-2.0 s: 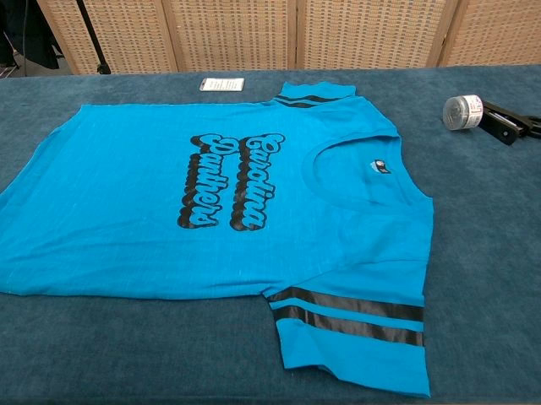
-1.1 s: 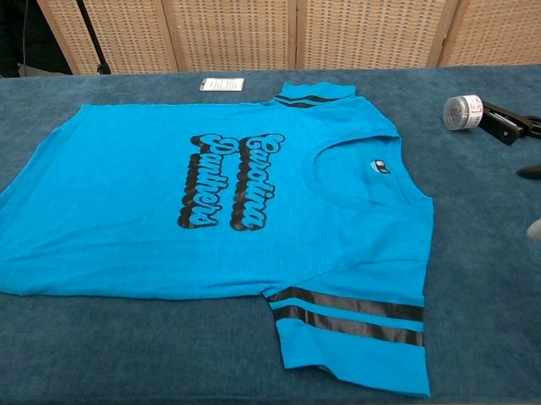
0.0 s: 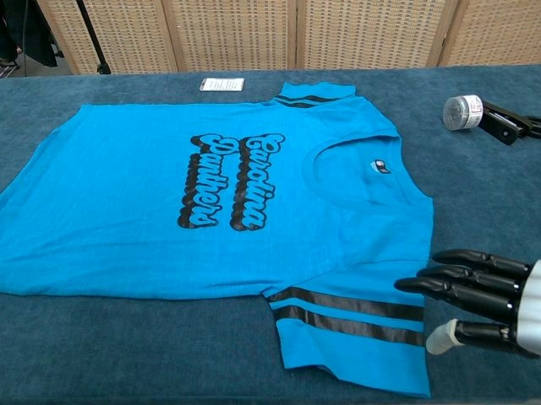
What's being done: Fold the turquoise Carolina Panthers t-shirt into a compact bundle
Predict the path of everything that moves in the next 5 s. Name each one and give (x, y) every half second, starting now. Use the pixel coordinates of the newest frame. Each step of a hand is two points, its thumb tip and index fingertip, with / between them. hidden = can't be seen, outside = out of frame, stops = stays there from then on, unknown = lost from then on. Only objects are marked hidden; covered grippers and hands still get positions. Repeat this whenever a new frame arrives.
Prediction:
right robot hand: (522, 403)/(430, 349) (473, 370)/(391, 323) (452, 363)/(373, 317) (433, 359)/(356, 314) (417, 352)/(344, 308) (400, 342)/(350, 313) (383, 322)/(364, 322) (394, 321)/(377, 323) (412, 332)/(395, 338) (417, 327)/(400, 335) (417, 323)/(400, 331)

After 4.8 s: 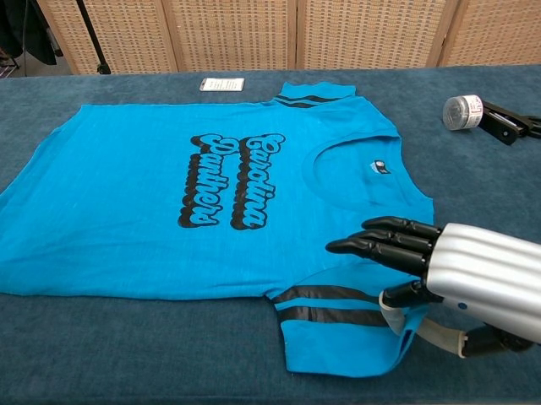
turquoise Carolina Panthers t-shirt: (226, 209) (226, 209) (226, 209) (226, 209) (226, 209) (228, 212) (231, 226) (232, 246) (236, 267) (238, 277) (240, 281)
right robot hand: (417, 325)/(400, 332) (417, 320)/(400, 328) (418, 317)/(400, 325) (418, 316)/(400, 324) (420, 317)/(403, 325) (429, 330)/(411, 338) (448, 369)/(427, 376) (487, 403)/(464, 403) (533, 403)/(507, 403) (539, 403)/(524, 403) (539, 403)/(533, 403)

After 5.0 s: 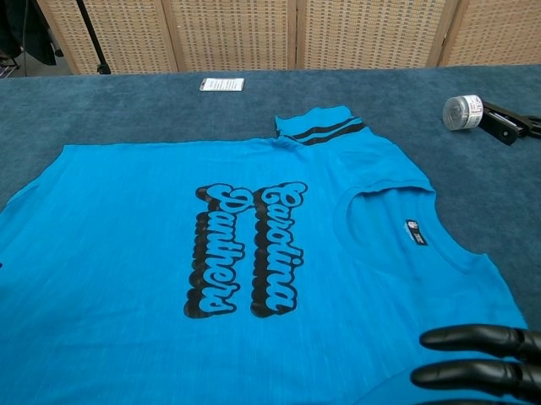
turquoise Carolina Panthers t-shirt: (240, 281) (240, 274) (241, 228) (238, 188) (228, 176) stops
left robot hand: outside outside outside outside (37, 124)/(24, 113) (63, 135)/(57, 116) (68, 131)/(76, 67) (53, 118)/(58, 50) (43, 117)/(48, 49) (17, 125)/(25, 50) (2, 150)/(18, 71)
right robot hand: (539, 403)/(533, 403) (539, 403)/(516, 403) (446, 228)/(425, 214) (370, 86)/(352, 66) (371, 86)/(349, 86) (372, 88)/(355, 87) (371, 91)/(357, 89) (368, 95)/(362, 63) (367, 90)/(367, 37) (363, 104)/(354, 46) (423, 117)/(396, 37)

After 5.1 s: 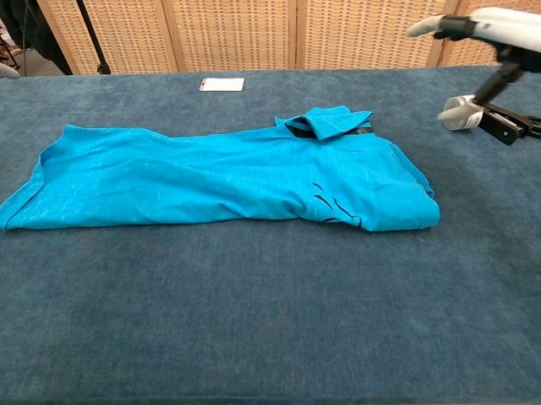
turquoise Carolina Panthers t-shirt: (230, 177) (230, 177) (230, 177) (230, 177) (230, 177) (231, 177) (232, 176) (224, 177) (185, 179) (140, 182) (110, 186)
left robot hand: (0, 156)/(18, 76) (0, 191)/(21, 113) (0, 223)/(29, 146) (5, 231)/(34, 154) (17, 229)/(43, 157) (20, 217)/(47, 159) (20, 199)/(45, 175) (21, 196)/(35, 184) outside outside outside

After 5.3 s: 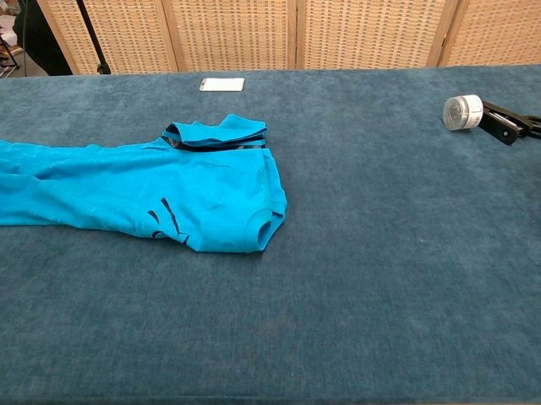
turquoise Carolina Panthers t-shirt: (110, 186) (130, 179) (162, 172) (175, 185) (177, 190) stops
left robot hand: outside outside (125, 123)/(155, 101) (198, 183)/(229, 167) (213, 221)/(250, 161) (205, 190)/(239, 101) (187, 142)/(208, 61) (175, 144)/(191, 73) (175, 152)/(191, 85) (187, 148)/(203, 101) (193, 143)/(203, 116)

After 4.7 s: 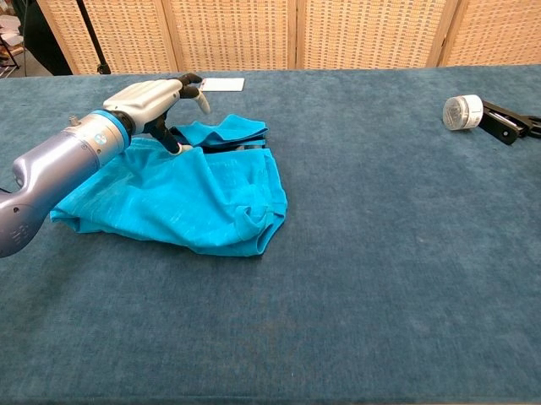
left robot hand: (192, 148)/(207, 112) (194, 140)/(200, 118) (186, 126)/(190, 109) (184, 106)/(184, 57) (215, 125)/(235, 66) (211, 164)/(244, 109) (198, 177)/(227, 129) (188, 182)/(206, 158) (192, 174)/(200, 158) (196, 169)/(200, 160) (200, 162)/(202, 156)

